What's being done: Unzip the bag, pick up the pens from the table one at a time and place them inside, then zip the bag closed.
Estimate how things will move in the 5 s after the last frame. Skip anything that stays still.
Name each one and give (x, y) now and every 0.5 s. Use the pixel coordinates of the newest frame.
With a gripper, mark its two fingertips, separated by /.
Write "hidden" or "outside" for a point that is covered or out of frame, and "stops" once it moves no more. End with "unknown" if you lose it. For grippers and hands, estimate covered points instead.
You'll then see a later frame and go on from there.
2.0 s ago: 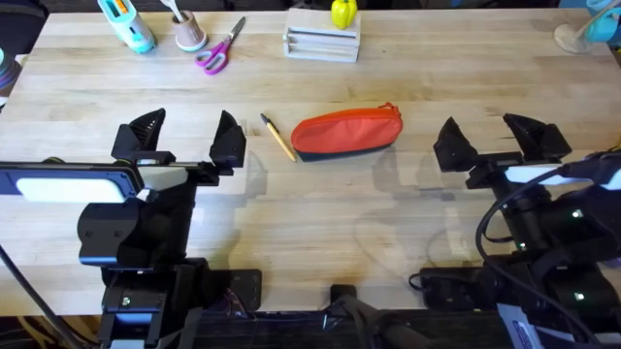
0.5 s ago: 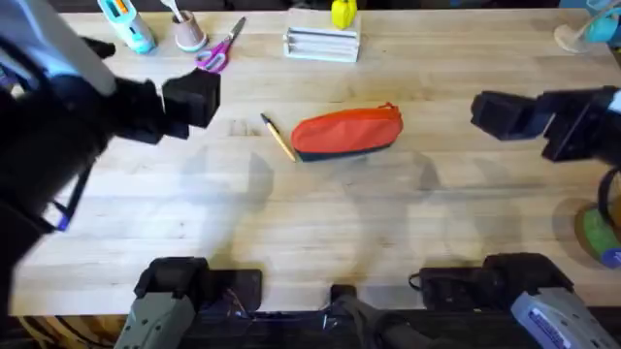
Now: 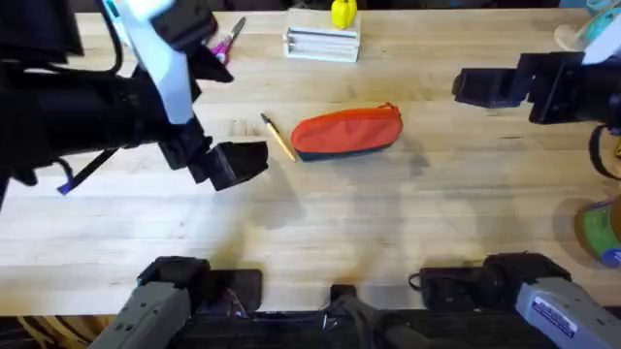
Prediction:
robot's left gripper: (235, 80)/(267, 138) (284, 83)/(299, 131) (302, 102)/(312, 139) (309, 107)/(318, 142) (312, 120)/(314, 128) stops
robot's right gripper: (459, 83)/(512, 83) (459, 82)/(511, 82) (459, 83)/(512, 82) (459, 83)/(512, 82) (459, 83)/(512, 82) (445, 63)/(493, 65) (387, 93)/(422, 93) (376, 102)/(407, 102) (379, 103)/(393, 103) (383, 109)/(387, 109) (387, 105)/(387, 105)

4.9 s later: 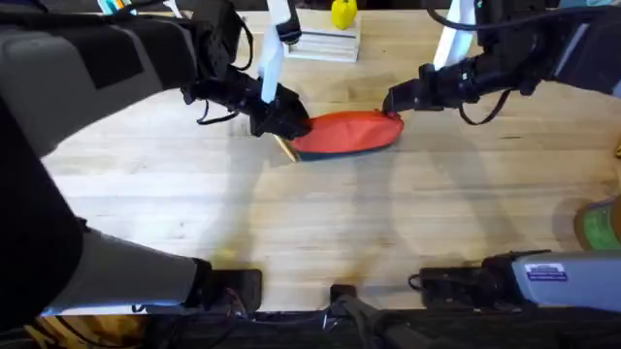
robot's left gripper: (313, 125)/(313, 125) (313, 124)/(313, 125) (313, 124)/(313, 124) (310, 124)/(310, 124) (311, 124)/(311, 124) (306, 107)/(316, 142) (275, 88)/(290, 126) (226, 96)/(249, 136) (224, 102)/(242, 147) stops
robot's right gripper: (386, 108)/(386, 108) (394, 98)/(394, 98) (352, 93)/(352, 93) (298, 102)/(298, 102) (336, 99)/(371, 90) (351, 99)/(367, 49) (363, 86)/(365, 63) (353, 101)/(353, 101) (348, 114)/(348, 113) (347, 144)/(345, 107) (347, 145)/(345, 107)

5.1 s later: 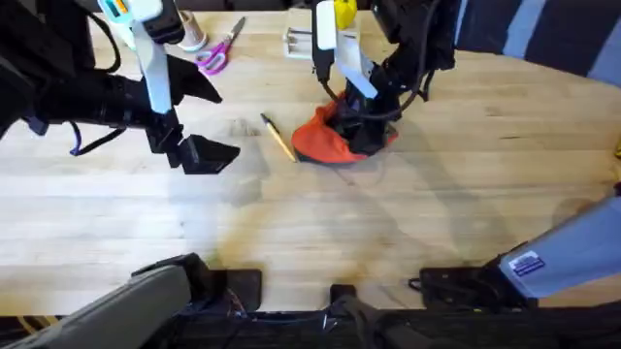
yellow pen with black cap: (278, 138) (278, 138) (278, 138) (278, 138) (277, 139) (274, 142) (277, 127) (303, 43) (369, 68) (371, 107) (354, 126)
robot's left gripper: (223, 100)/(241, 145) (210, 78)/(244, 102) (212, 96)/(245, 78) (228, 111)/(263, 82) (251, 132)/(285, 105) (256, 144)/(276, 128) (269, 134)/(269, 134) (301, 20)/(301, 20) (385, 40)/(385, 40) (387, 102)/(387, 102) (350, 124)/(352, 128)
robot's right gripper: (348, 145)/(346, 107) (354, 107)/(358, 56) (396, 69)/outside (419, 94)/(442, 22) (434, 99)/(459, 29) (436, 95)/(460, 23) (437, 95)/(461, 21) (460, 89)/(496, 7) (487, 87)/outside (492, 87)/outside (492, 87)/outside

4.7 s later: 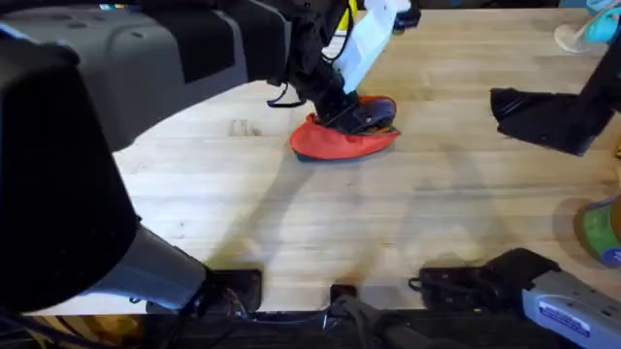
robot's left gripper: (364, 122)/(364, 123) (341, 108)/(356, 144) (313, 42)/(338, 88) (274, 65)/(293, 108) (246, 75)/(256, 121) (257, 110)/(258, 148) (253, 123)/(249, 157) stops
robot's right gripper: (492, 87)/outside (492, 87)/outside (481, 105)/(525, 11) (465, 126)/(506, 49) (354, 114)/(374, 75) (301, 101)/(332, 73) (276, 120)/(306, 90) (281, 144)/(305, 121) (286, 138)/(300, 127) (285, 135)/(289, 132) (289, 121)/(289, 121)

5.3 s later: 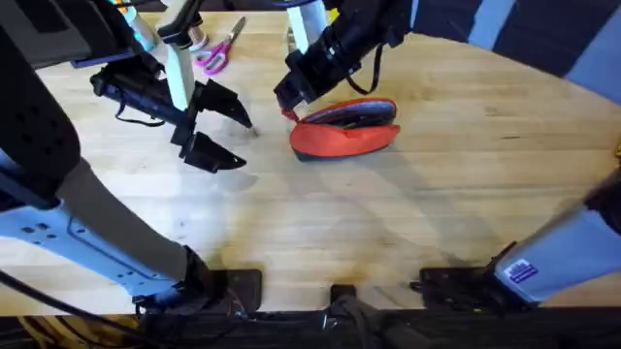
robot's left gripper: (252, 124)/(248, 157) (256, 113)/(254, 146) (257, 109)/(256, 143) (255, 109)/(255, 143) (228, 112)/(231, 145) (223, 111)/(227, 144) (223, 110)/(227, 143) (223, 110)/(227, 143) (225, 109)/(229, 143) (258, 108)/(256, 144) (293, 107)/(293, 144)
robot's right gripper: (285, 104)/(285, 104) (287, 101)/(287, 101) (308, 87)/(310, 86) (280, 127)/(305, 94) (280, 145)/(285, 100) (285, 153)/(286, 115) (288, 141)/(289, 121) (289, 132)/(289, 131) (289, 129)/(289, 129) (283, 110)/(284, 110) (281, 107)/(281, 107)

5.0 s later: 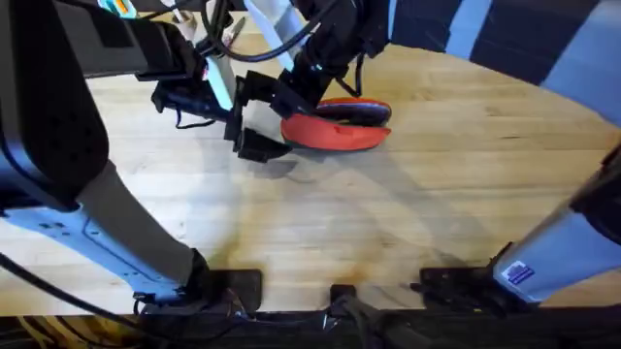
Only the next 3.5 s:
robot's left gripper: (293, 107)/(293, 144) (297, 112)/(298, 124) (300, 115)/(300, 116) (304, 115)/(304, 115) (304, 118)/(304, 118) (296, 123)/(296, 124) (296, 114)/(297, 133) (296, 105)/(297, 139)
robot's right gripper: (281, 107)/(281, 107) (281, 107)/(281, 107) (298, 97)/(299, 96) (340, 90)/(340, 90) (410, 80)/(410, 80) (452, 83)/(455, 83) (469, 35)/(535, 37) (524, 29)/(615, 23)

